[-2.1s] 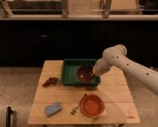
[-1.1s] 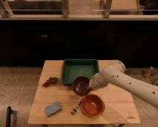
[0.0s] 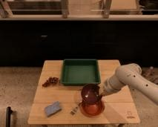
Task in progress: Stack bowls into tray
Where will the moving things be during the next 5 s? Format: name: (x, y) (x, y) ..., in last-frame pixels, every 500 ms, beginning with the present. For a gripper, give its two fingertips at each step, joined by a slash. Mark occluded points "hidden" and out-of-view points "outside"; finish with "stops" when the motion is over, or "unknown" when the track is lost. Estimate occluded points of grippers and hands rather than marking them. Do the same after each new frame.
dark maroon bowl: (91, 94) (92, 96) (94, 100) (96, 103) stops
orange terracotta bowl: (92, 105) (92, 105) (93, 105) (95, 105) stops
robot's right gripper: (102, 95)/(101, 95) (107, 96)/(97, 96) (111, 96)/(94, 97) (112, 96)/(94, 97) (113, 94)/(95, 95) (113, 93)/(95, 92) (109, 94)/(92, 92) (105, 95)/(88, 93) (109, 102)/(91, 100) (112, 107)/(94, 105) (112, 106)/(95, 104)

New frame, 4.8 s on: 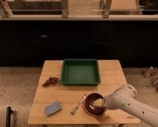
dark maroon bowl: (95, 104) (95, 104) (95, 104) (95, 103) (95, 103) (95, 103) (95, 103) (94, 102) (93, 99) (92, 96) (91, 93)
orange terracotta bowl: (95, 105) (95, 105) (95, 105) (95, 104) (95, 104) (95, 104) (94, 104) (93, 103) (92, 100) (91, 97) (90, 94)
robot's right gripper: (112, 107)/(94, 105) (111, 106)/(95, 103) (110, 105)/(94, 103) (110, 103)/(95, 102) (106, 103)/(96, 102) (101, 103)/(100, 103) (101, 103)/(100, 103) (101, 103)/(100, 103) (101, 103)/(100, 103) (102, 103)/(101, 102) (103, 101)/(103, 100)

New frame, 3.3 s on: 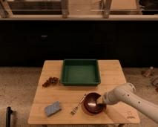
dark maroon bowl: (94, 103) (93, 100) (92, 97) (91, 94) (90, 91) (89, 88) (88, 85) (87, 83) (86, 80) (85, 77) (84, 74)
orange terracotta bowl: (94, 104) (93, 101) (92, 98) (91, 95) (90, 92) (89, 89) (88, 86) (87, 83) (86, 80) (85, 77) (84, 74)
robot's right gripper: (101, 103)/(100, 103) (101, 103)/(100, 103) (101, 103)/(100, 103) (103, 101)/(102, 101) (105, 99)/(104, 99) (106, 95)/(105, 95) (106, 89)/(105, 89) (102, 85)/(101, 85) (99, 81)/(98, 81) (95, 77)/(94, 77) (92, 74)/(91, 74)

